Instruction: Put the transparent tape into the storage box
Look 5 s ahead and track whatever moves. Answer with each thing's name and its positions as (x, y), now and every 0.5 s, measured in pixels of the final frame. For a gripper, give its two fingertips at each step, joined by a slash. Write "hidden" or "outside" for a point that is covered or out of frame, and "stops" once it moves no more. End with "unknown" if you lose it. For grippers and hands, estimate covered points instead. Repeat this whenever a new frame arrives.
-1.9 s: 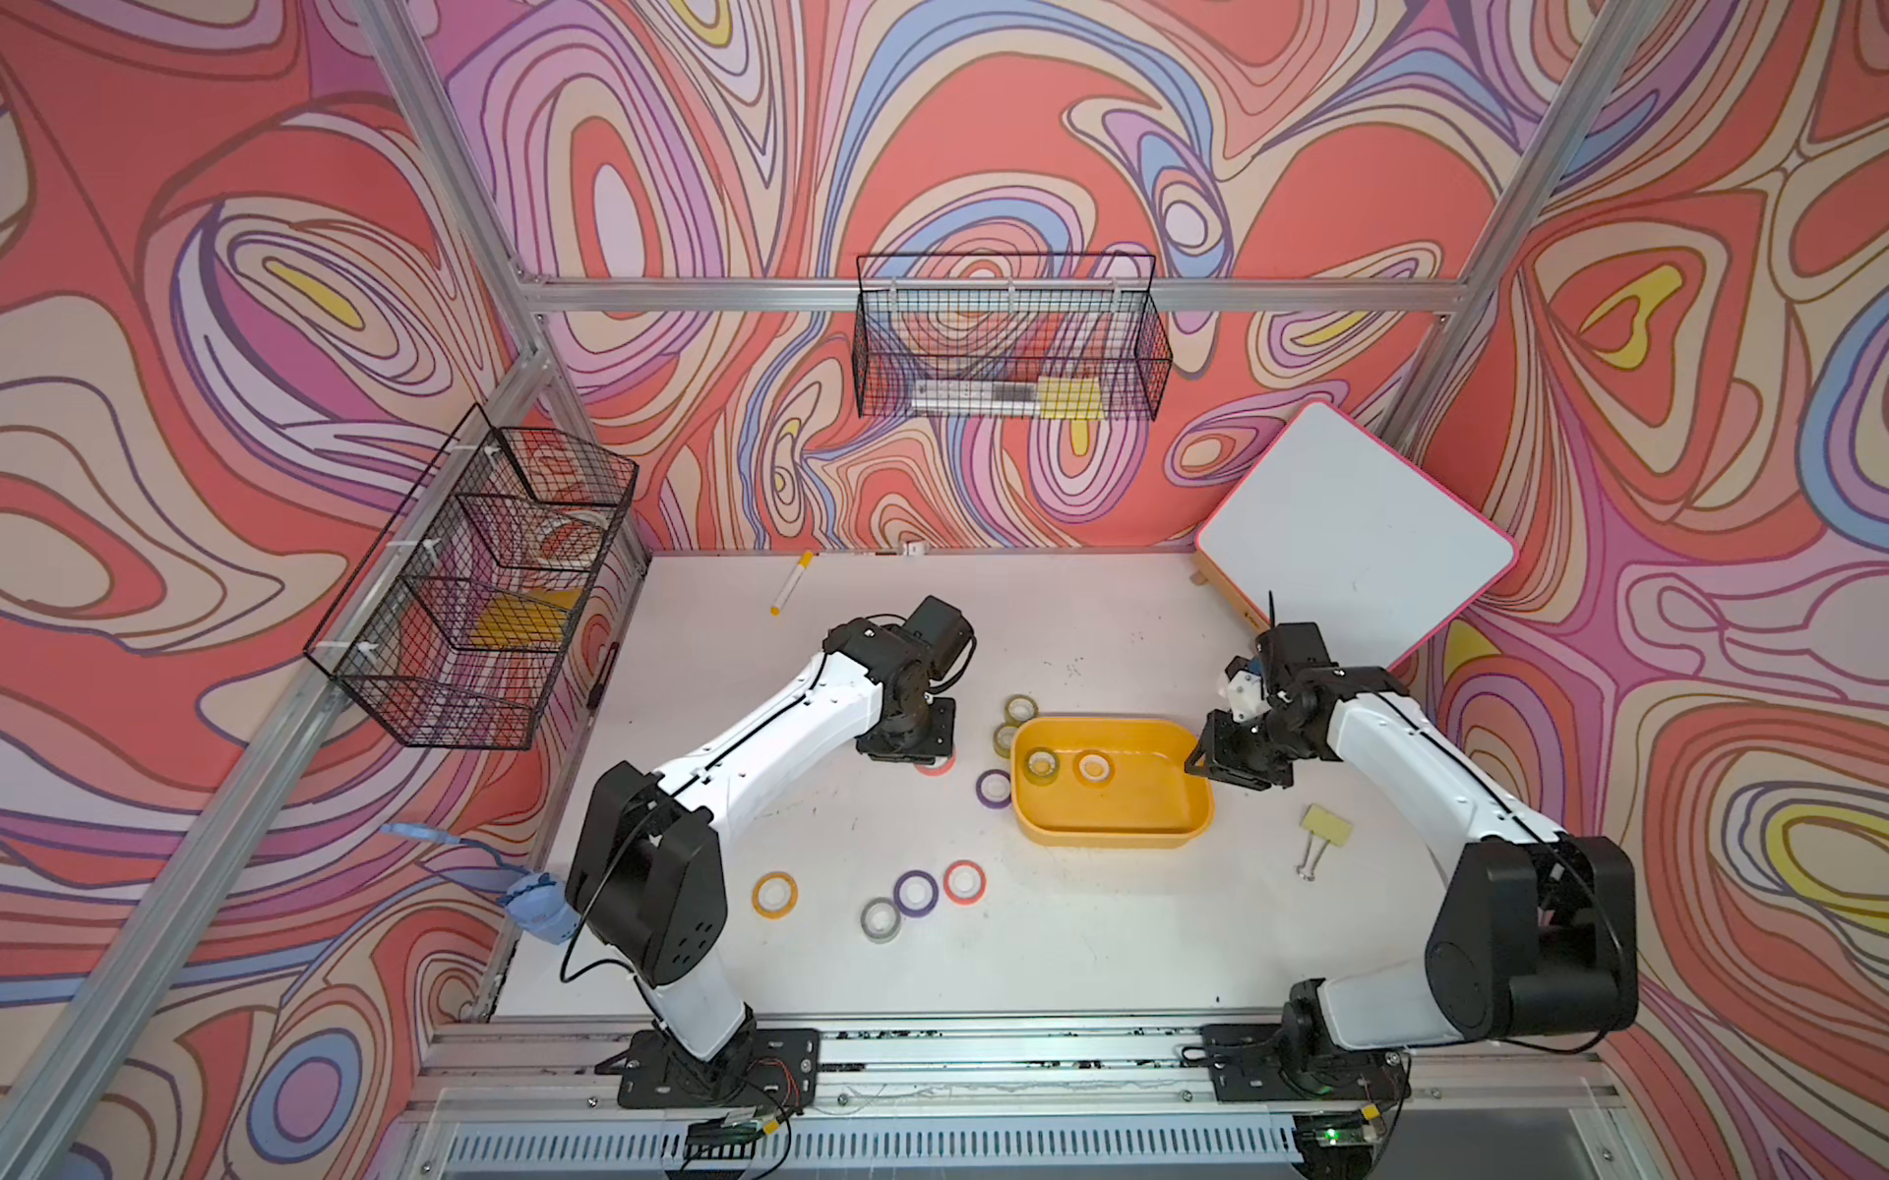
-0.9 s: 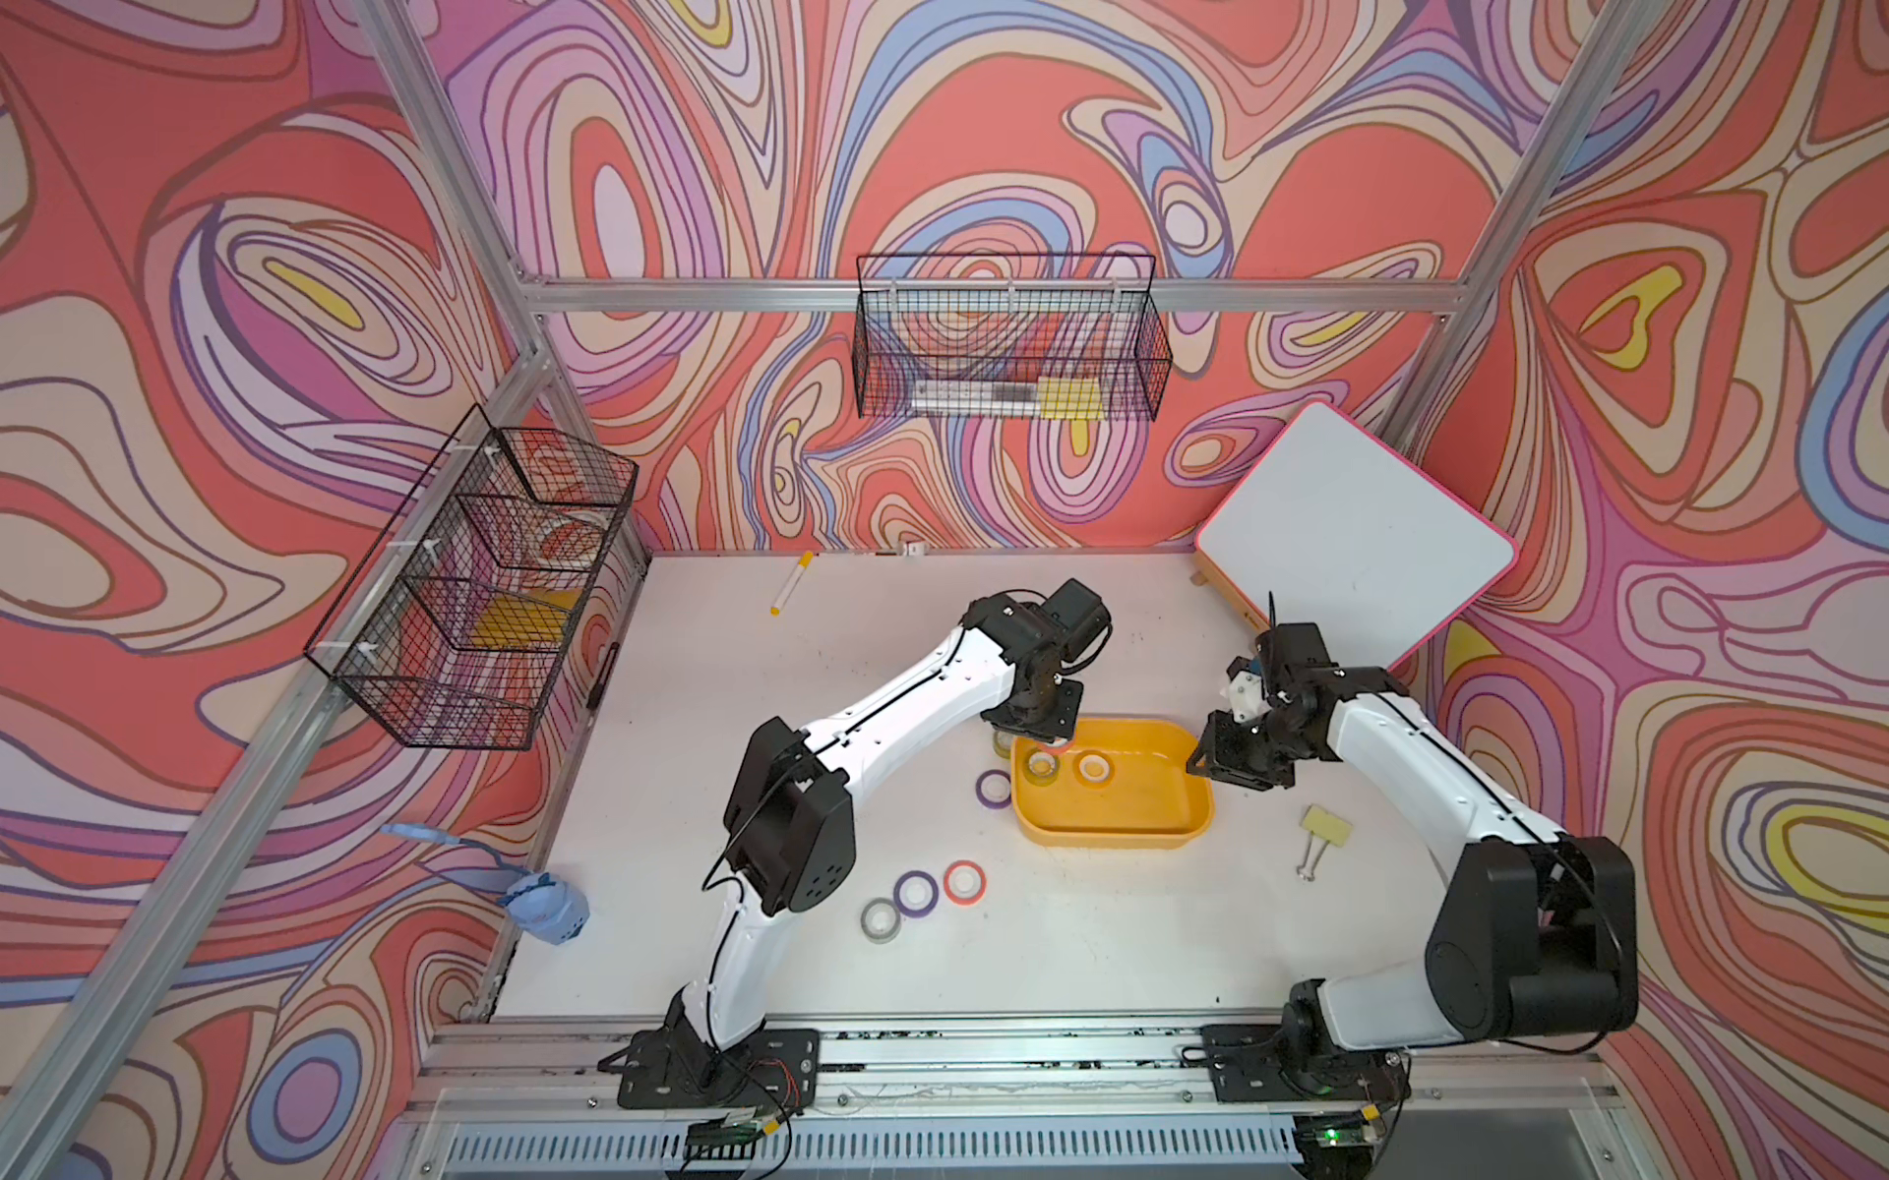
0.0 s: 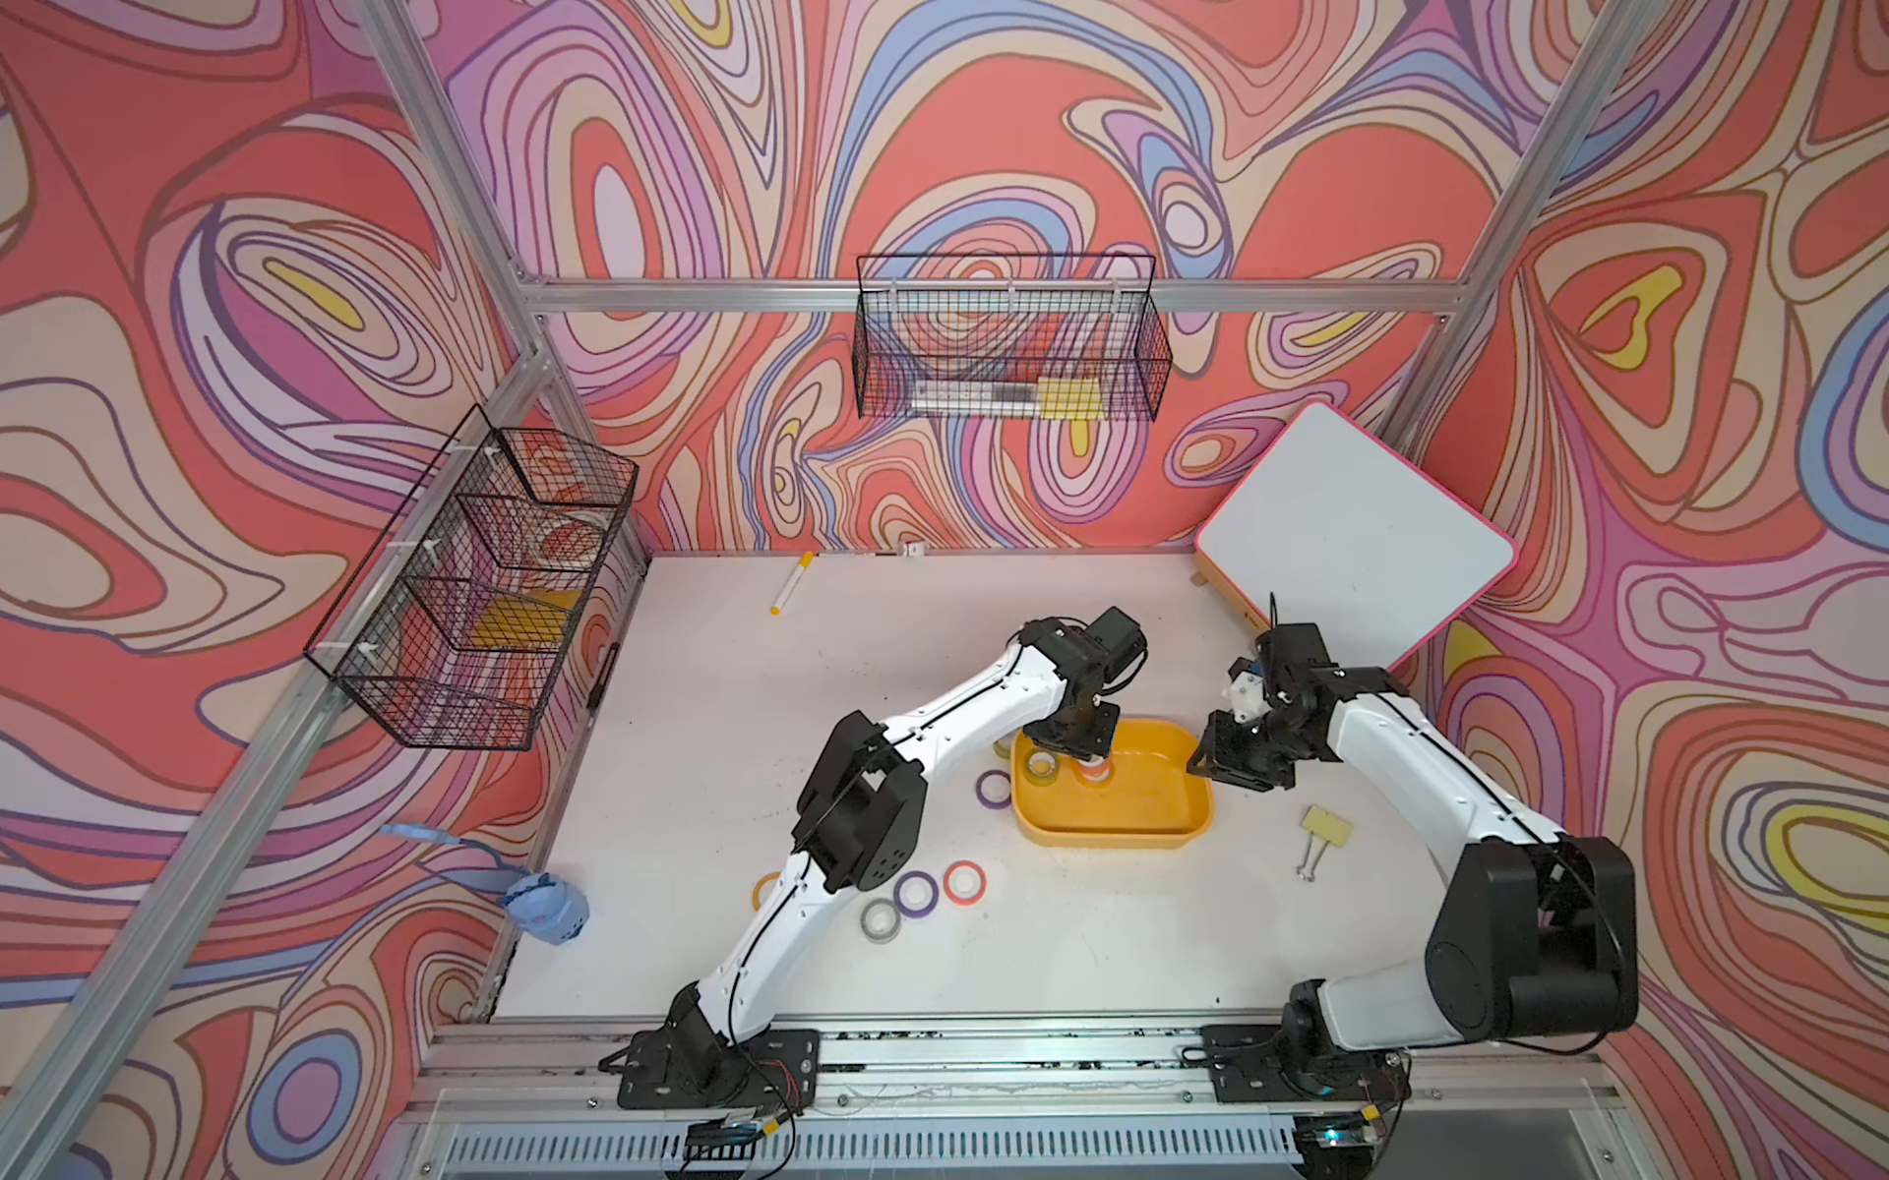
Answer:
robot's left gripper: (1074, 750)/(1084, 753) (1082, 761)/(1092, 764) (1081, 761)/(1091, 764) (1079, 765)/(1089, 769) (1074, 758)/(1099, 766) (1033, 706)/(1067, 715) (910, 755)/(942, 759) (942, 767)/(969, 769) (956, 774)/(982, 775) (968, 785)/(991, 785) (970, 784)/(990, 784)

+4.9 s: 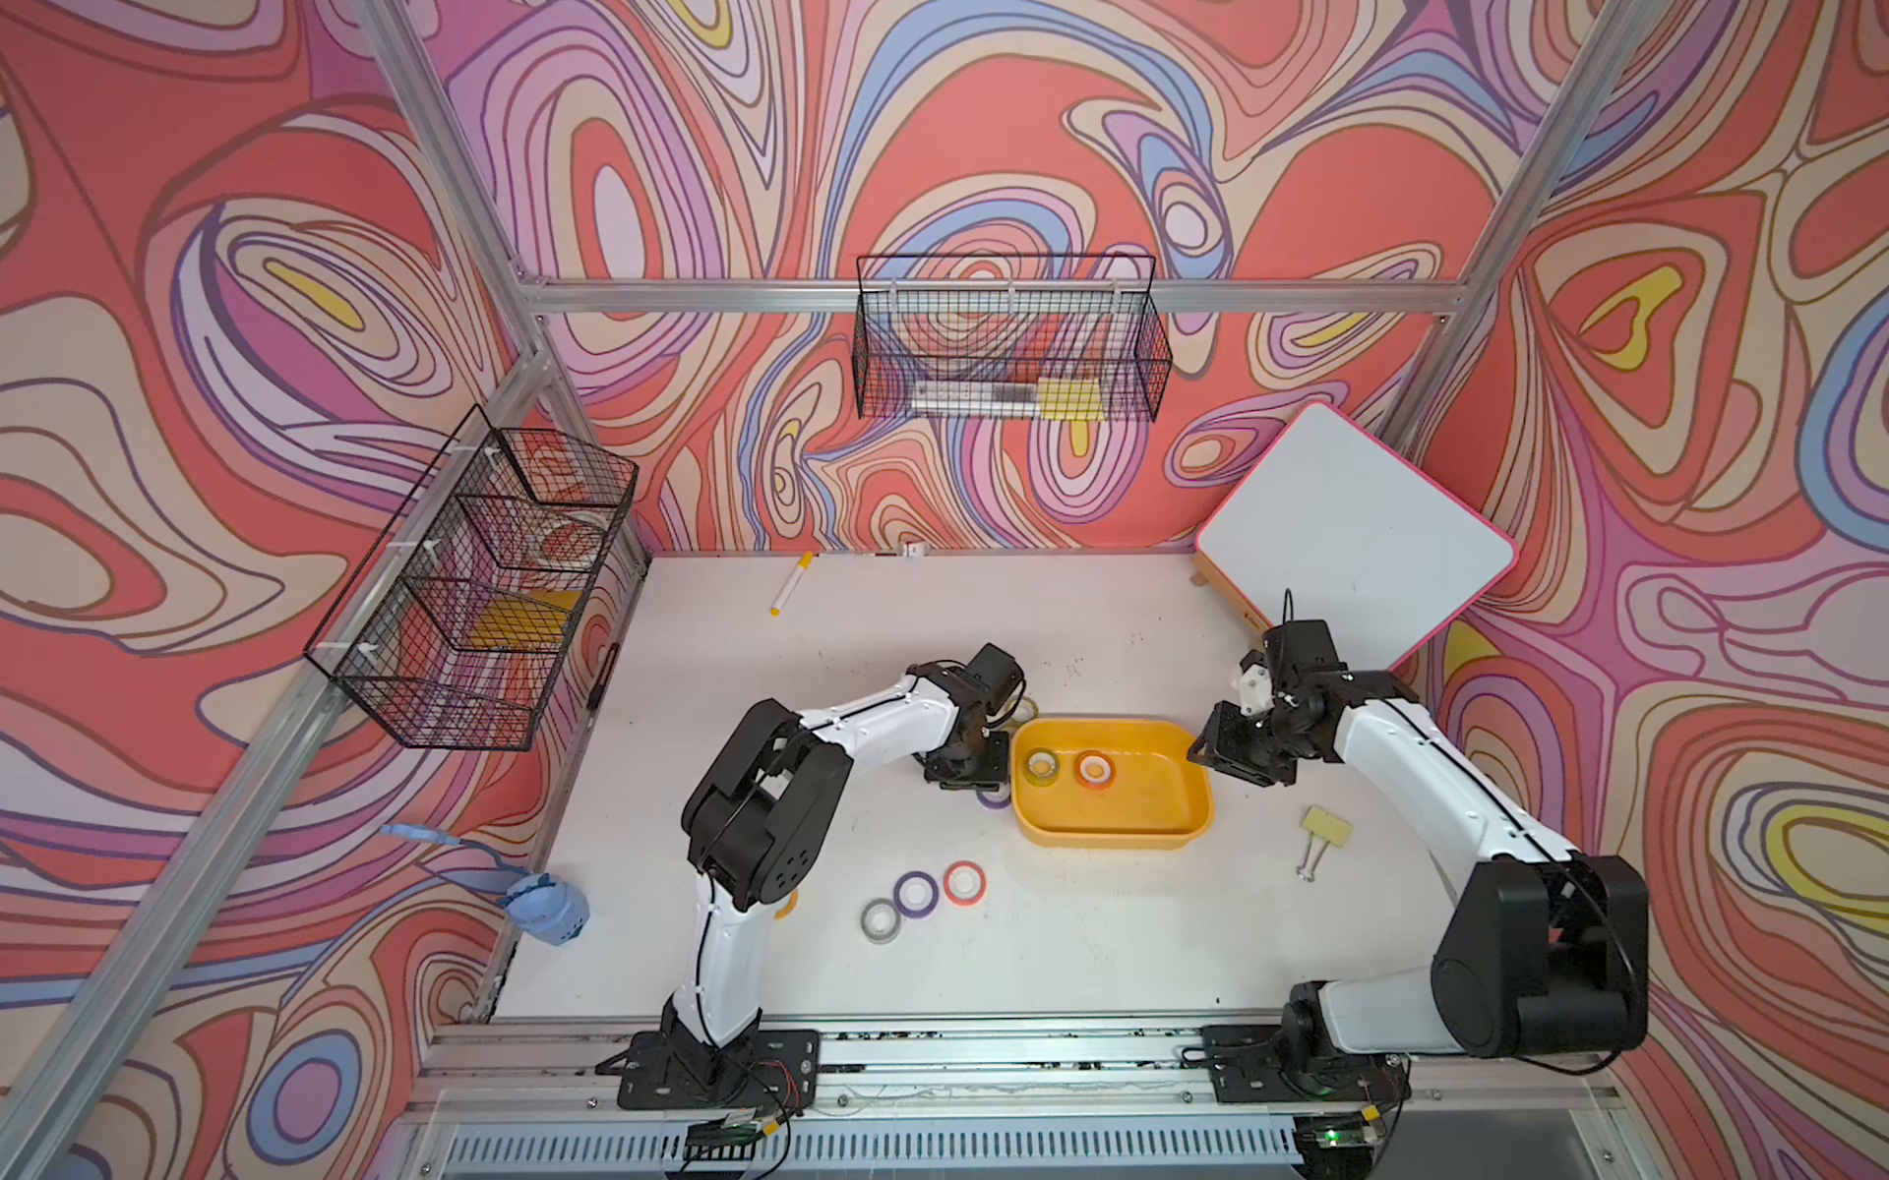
purple tape roll: (995, 788) (986, 785) (979, 786) (977, 788) (977, 786) (976, 784) (975, 781) (988, 768) (986, 764) (971, 767) (959, 757)
robot's left gripper: (971, 785)/(992, 785) (963, 781)/(981, 782) (956, 786)/(973, 787) (957, 797)/(978, 800) (961, 800)/(974, 802) (962, 800)/(972, 801) (956, 797)/(965, 798) (964, 757)/(974, 759) (1022, 750)/(1023, 750) (941, 770)/(972, 775) (916, 756)/(949, 760)

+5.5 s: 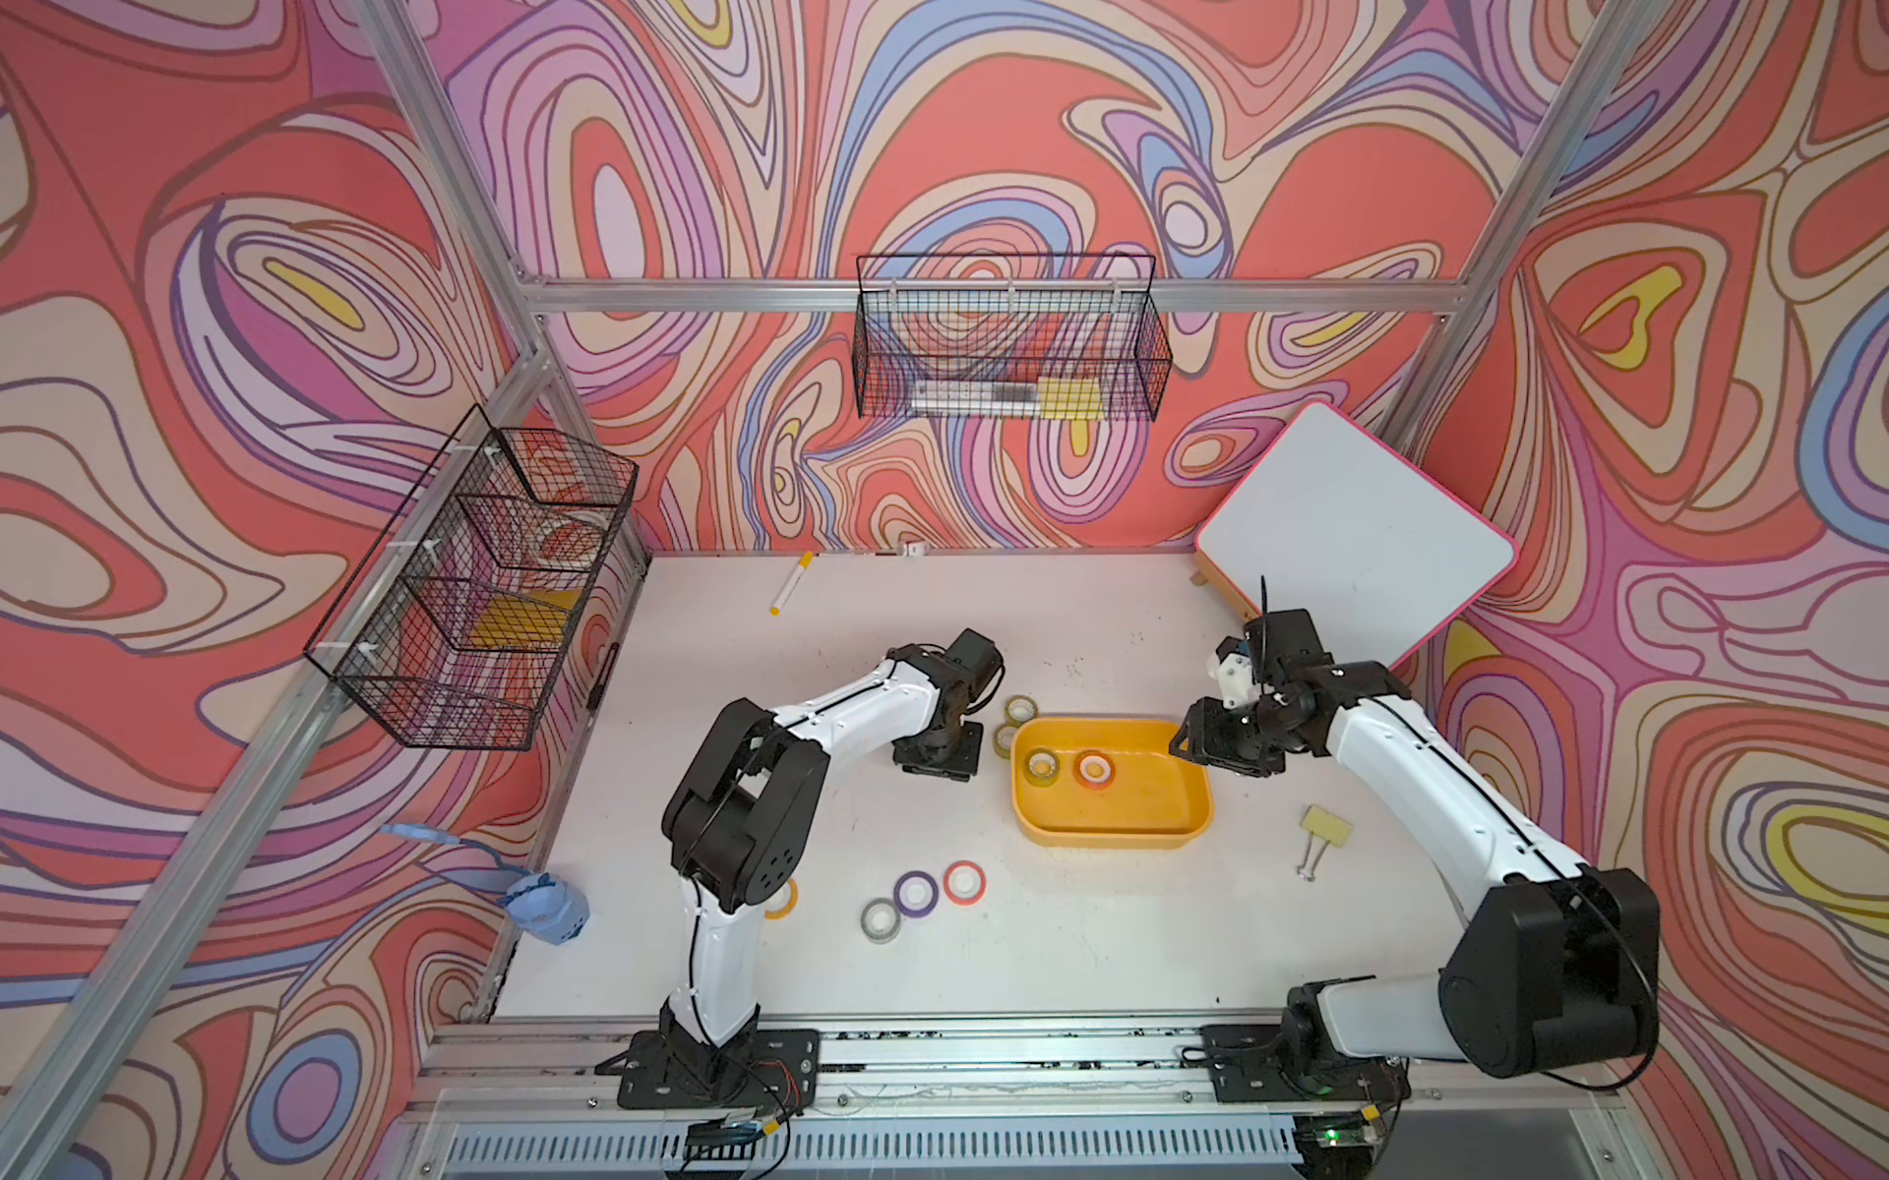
purple tape roll: (953, 761) (950, 764) (953, 767) (951, 765) (946, 758) (954, 750) (1033, 757) (1076, 780) (1089, 806) stops
robot's left gripper: (930, 769)/(957, 773) (934, 759)/(959, 761) (936, 763)/(954, 764) (933, 765)/(944, 766) (932, 765)/(940, 766) (932, 745)/(940, 746) (1017, 731)/(1026, 734) (1067, 779)/(1075, 782) (1071, 795)/(1072, 796) (1032, 773)/(1055, 782) (927, 754)/(978, 764)

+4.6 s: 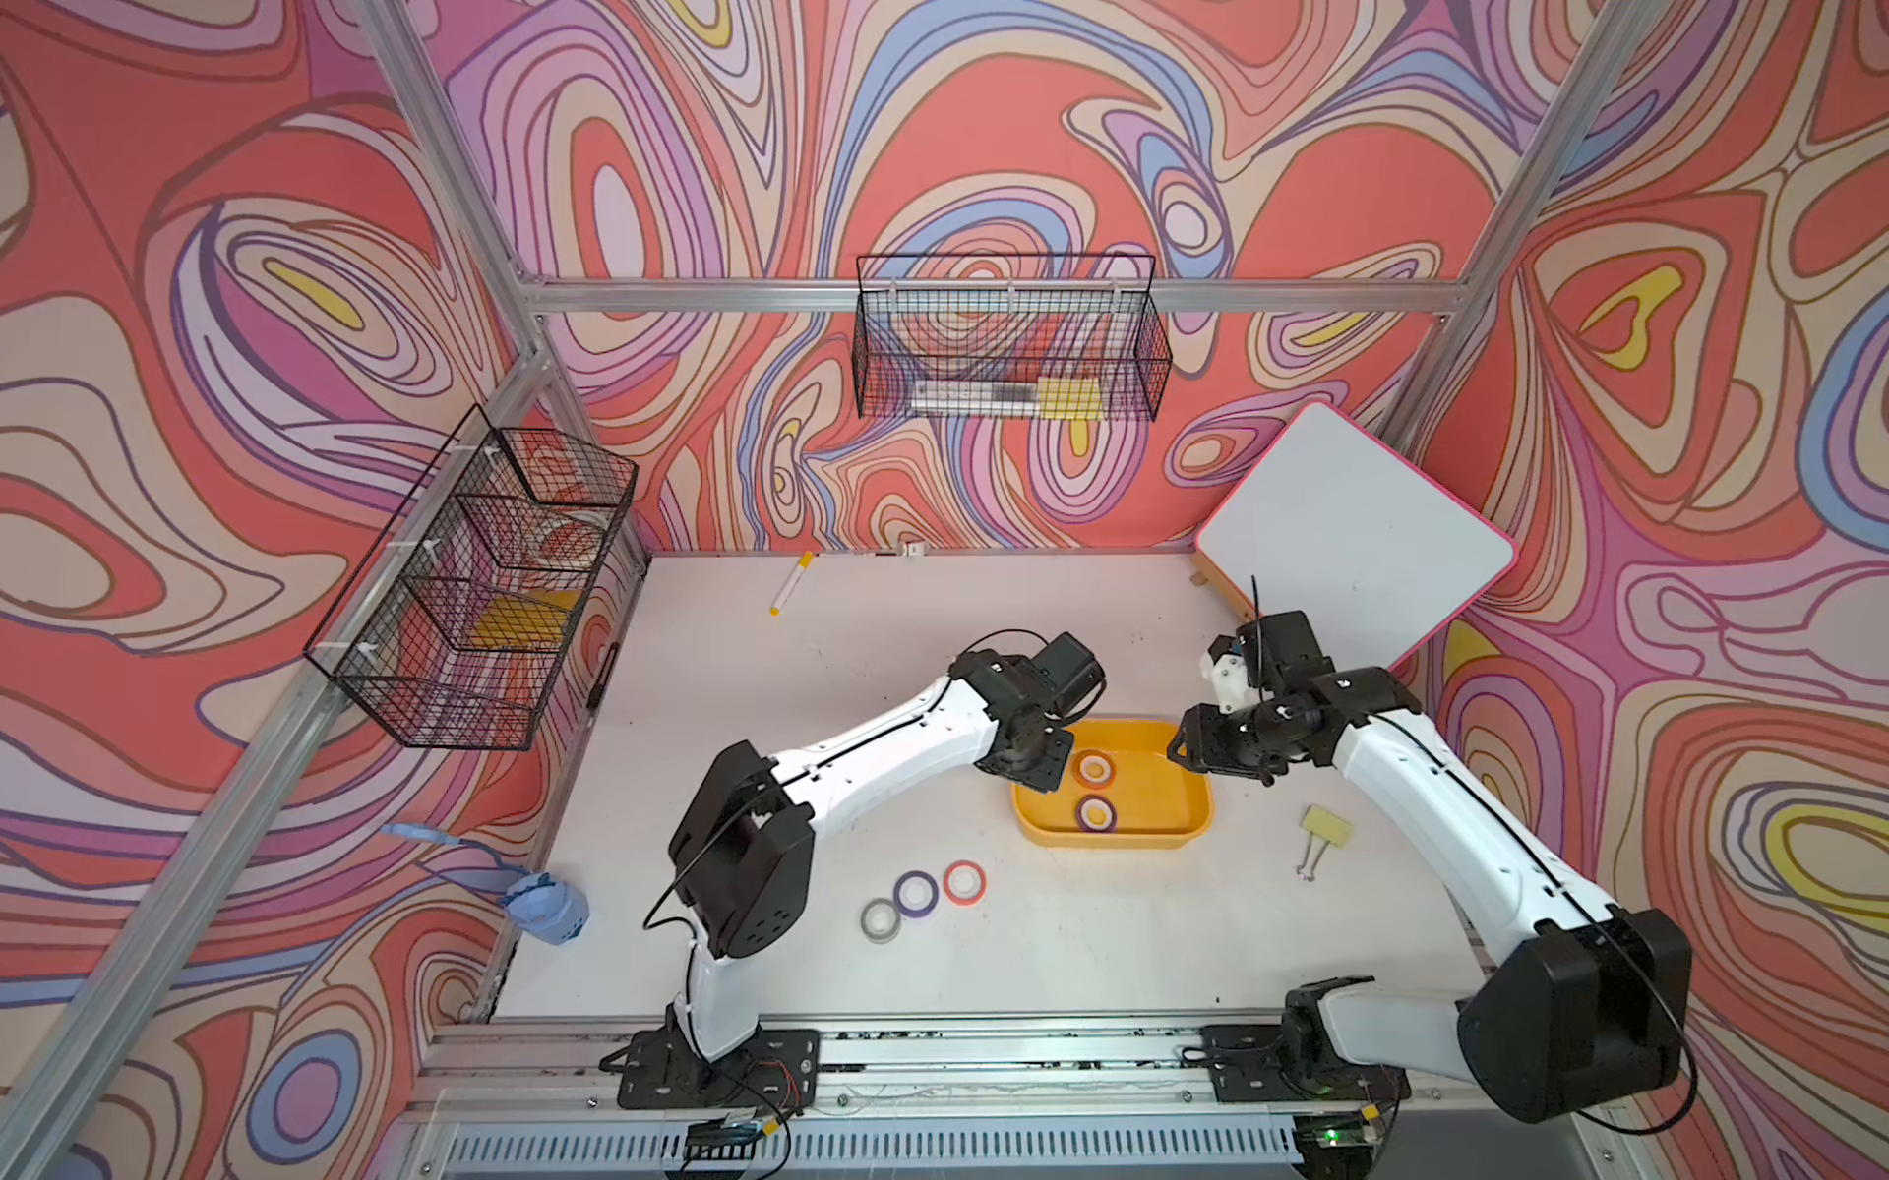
yellow storage box: (1110, 779) (1110, 779) (1109, 779) (1107, 779) (1103, 775) (1096, 773) (1090, 773) (1089, 773) (1088, 770) (1086, 764) (998, 740)
red tape roll: (1095, 767) (1095, 767) (1095, 767) (1092, 767) (1088, 761) (1081, 760) (1075, 761) (1074, 761) (1073, 757) (1071, 749) (983, 723)
purple tape roll: (1095, 814) (1095, 814) (1095, 814) (1092, 814) (1086, 808) (1078, 807) (1074, 808) (1074, 808) (1073, 805) (1071, 799) (986, 779)
greenish clear tape roll: hidden (1042, 764) (1042, 764) (1039, 764) (1035, 756) (1028, 756) (1022, 758) (1021, 758) (1020, 755) (1018, 749) (927, 726)
robot's left gripper: (1016, 762)/(1041, 772) (920, 763)/(970, 772) (883, 781)/(936, 787) (887, 778)/(940, 786) (868, 770)/(936, 777) (861, 766)/(929, 771) (922, 764)/(969, 761) (969, 769)/(995, 765) (991, 771)/(1002, 769) (990, 762)/(993, 762) (901, 745)/(904, 744)
robot's right gripper: (1173, 754)/(1206, 758) (1157, 738)/(1191, 742) (1193, 772)/(1222, 778) (1190, 781)/(1209, 785) (1193, 783)/(1197, 784) (1185, 781)/(1189, 781) (1180, 776)/(1184, 776) (1181, 781)/(1184, 782) (1181, 780)/(1184, 781) (1177, 769)/(1181, 770) (1089, 734)/(1093, 734)

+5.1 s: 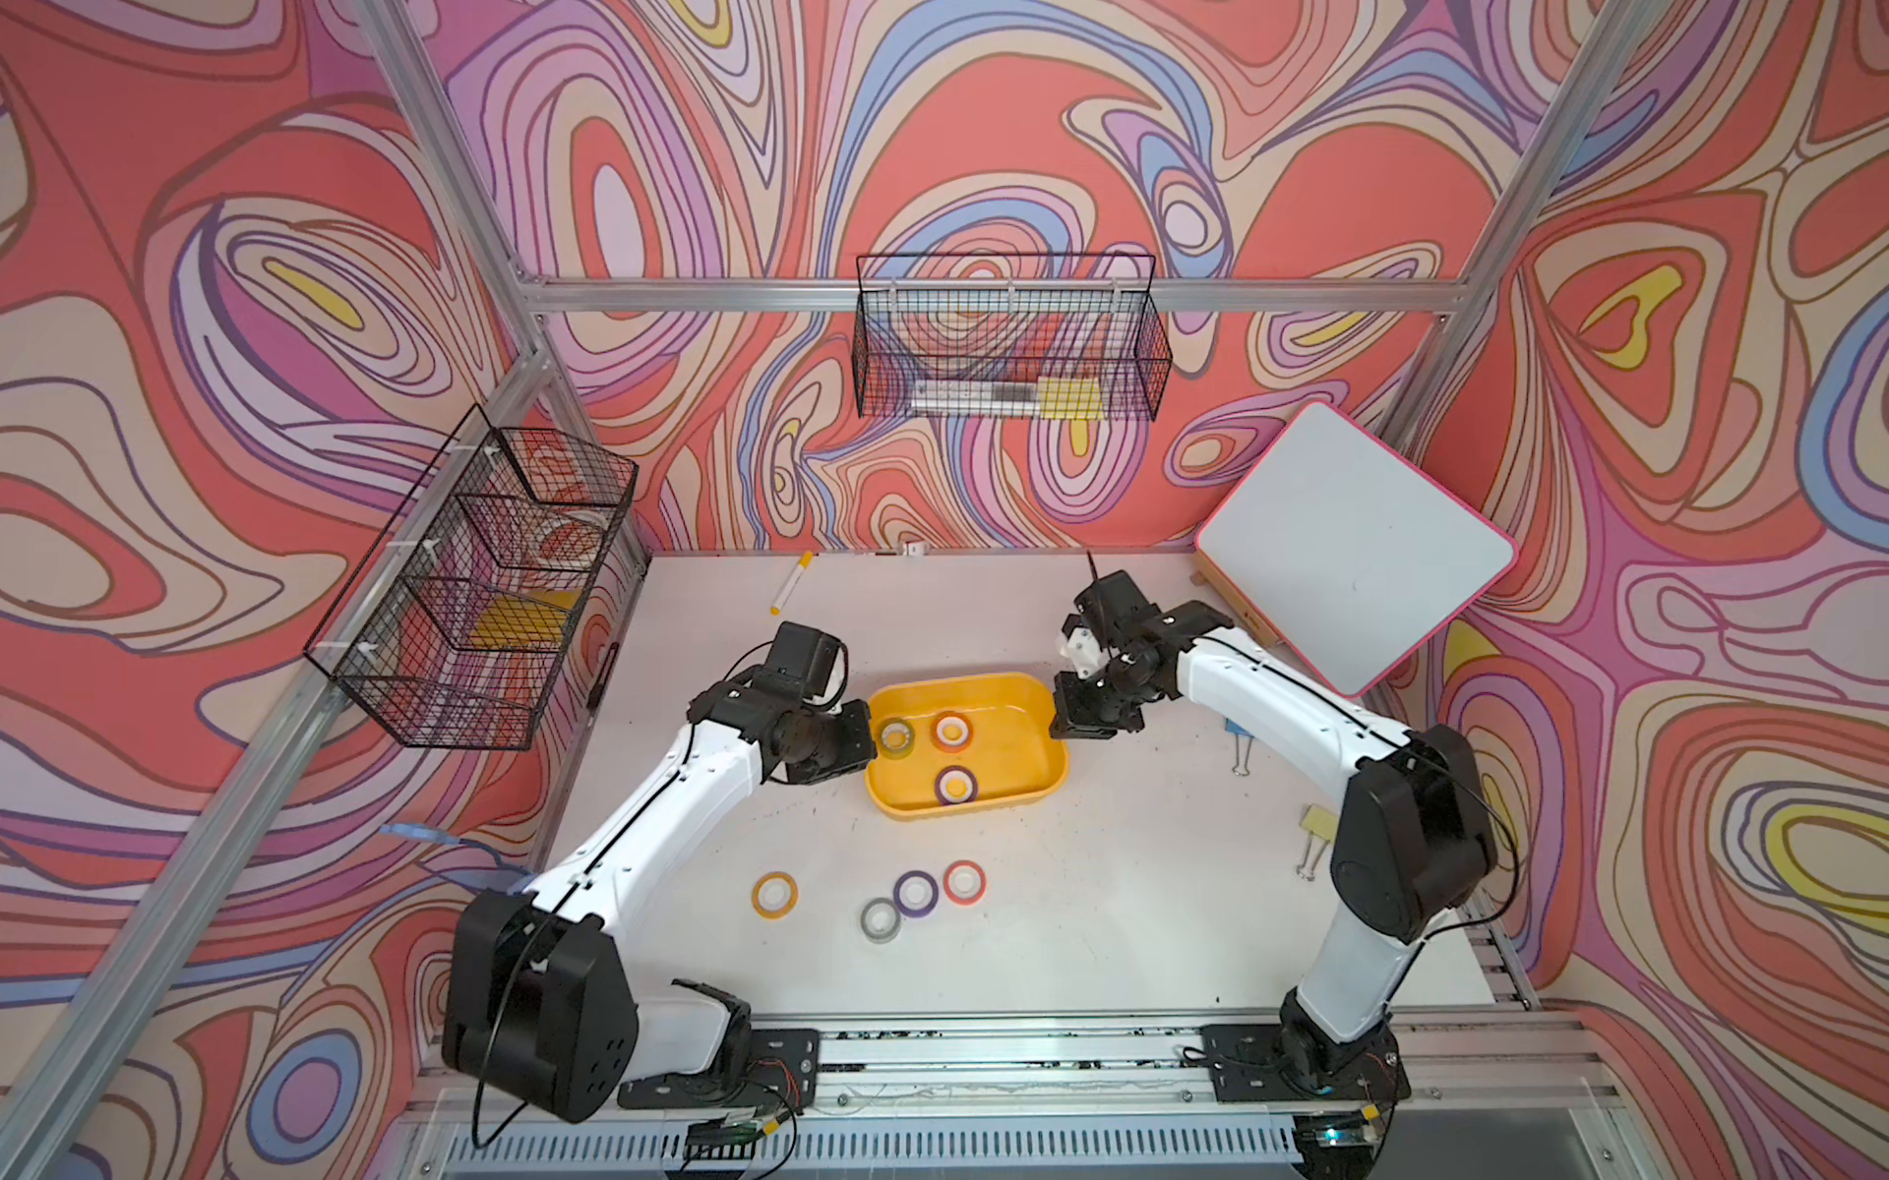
yellow storage box: (965, 743) (894, 746) (874, 743) stops
red tape roll: (950, 729) (884, 733) stops
purple tape roll: (956, 785) (892, 785) (874, 785) stops
greenish clear tape roll: (894, 735) (828, 743) stops
robot's left gripper: (868, 755)/(872, 754) (782, 761)/(786, 759) (782, 755)/(785, 753) (787, 746)/(791, 744) (777, 740)/(798, 729) (757, 717)/(787, 703) (757, 743)/(787, 733) (777, 758)/(802, 752) stops
robot's right gripper: (1055, 734)/(1058, 734) (967, 727)/(971, 727) (962, 730)/(965, 729) (962, 732)/(966, 732) (946, 749)/(966, 750) (975, 730)/(1005, 732) (1033, 707)/(1061, 707) (1030, 705)/(1051, 703) stops

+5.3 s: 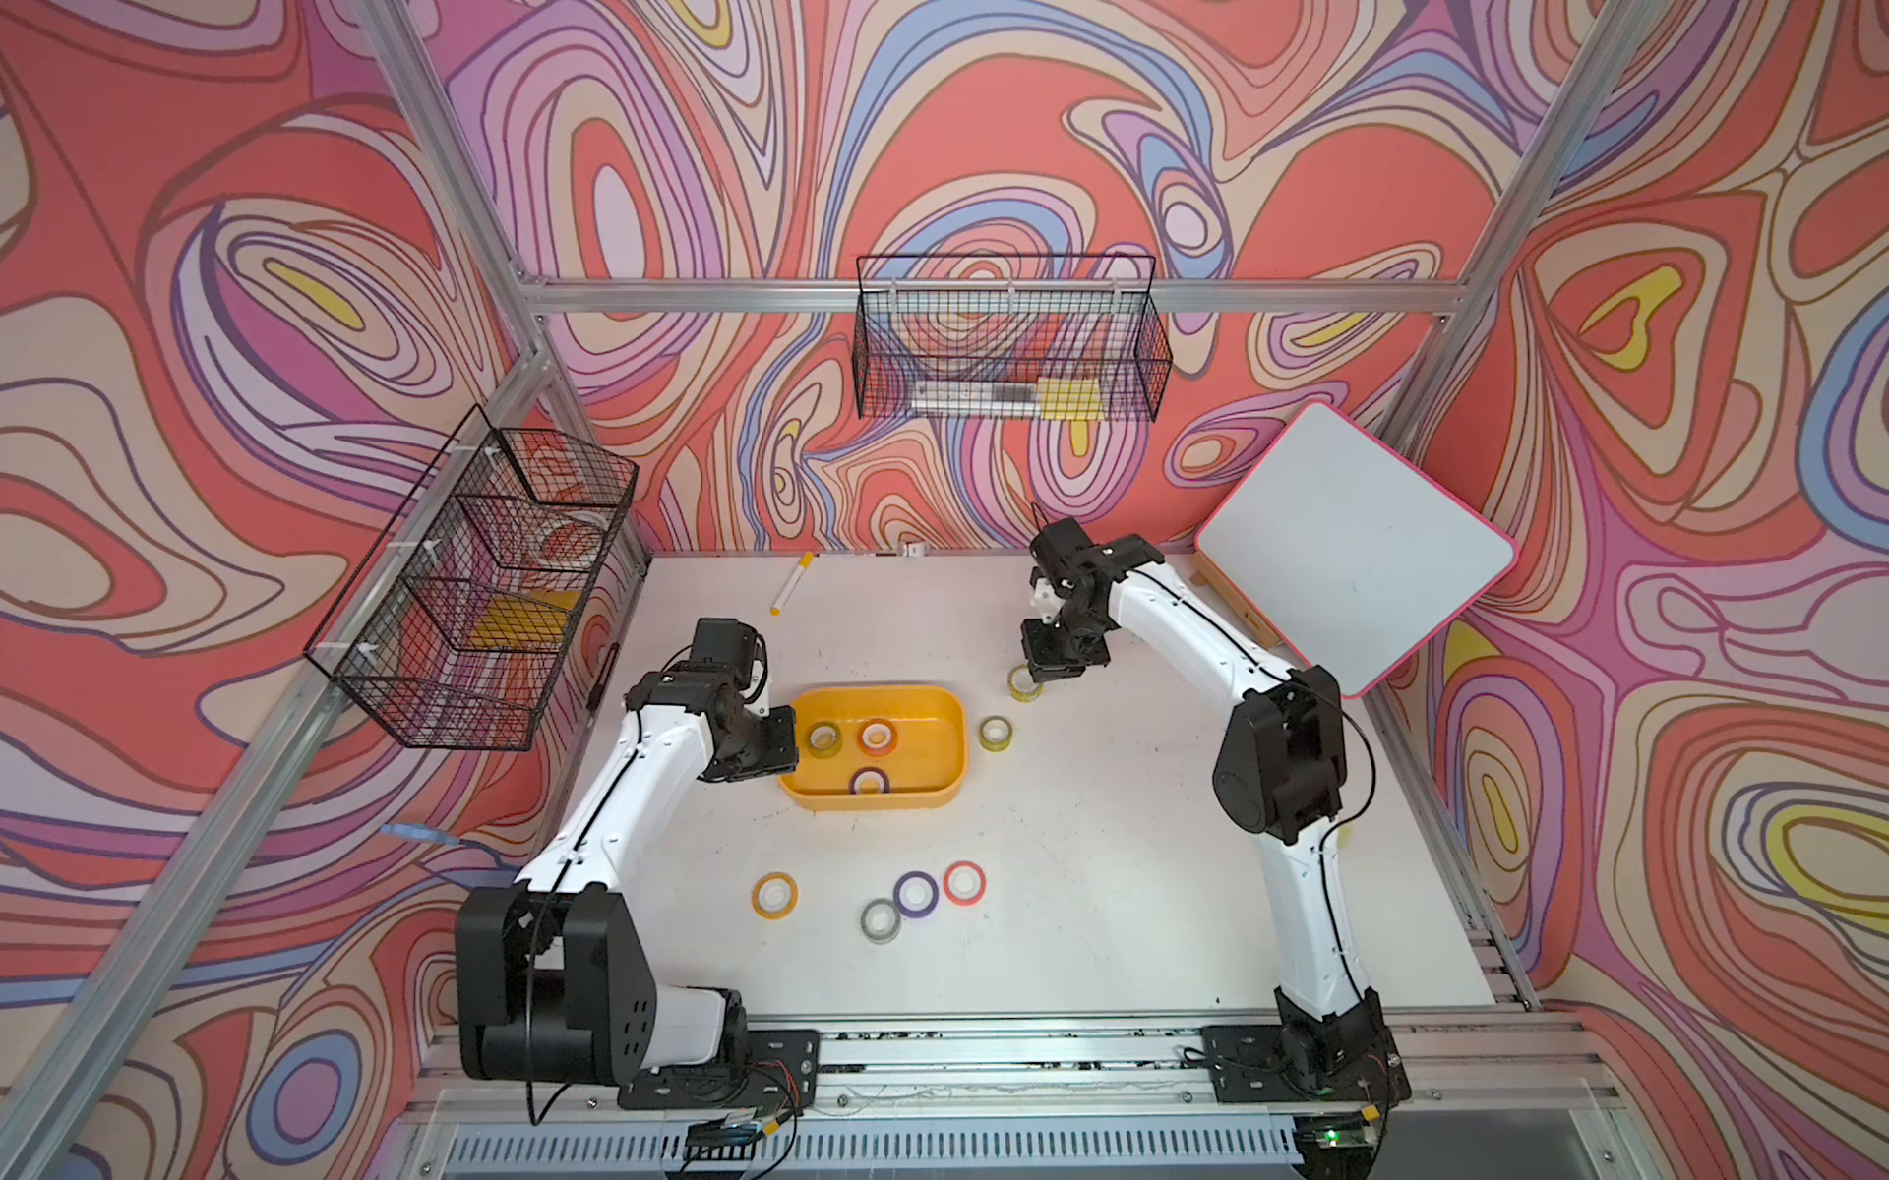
transparent tape roll: (1024, 681) (965, 683) (917, 689) (912, 713) stops
robot's right gripper: (1038, 678)/(1041, 678) (981, 651)/(984, 651) (927, 687)/(930, 687) (919, 713)/(922, 713) (922, 725)/(926, 725) (924, 720)/(929, 720) (923, 719)/(935, 719) (922, 687)/(936, 689) (971, 708)/(993, 708) (1001, 715)/(1026, 714) (999, 717)/(1020, 716)

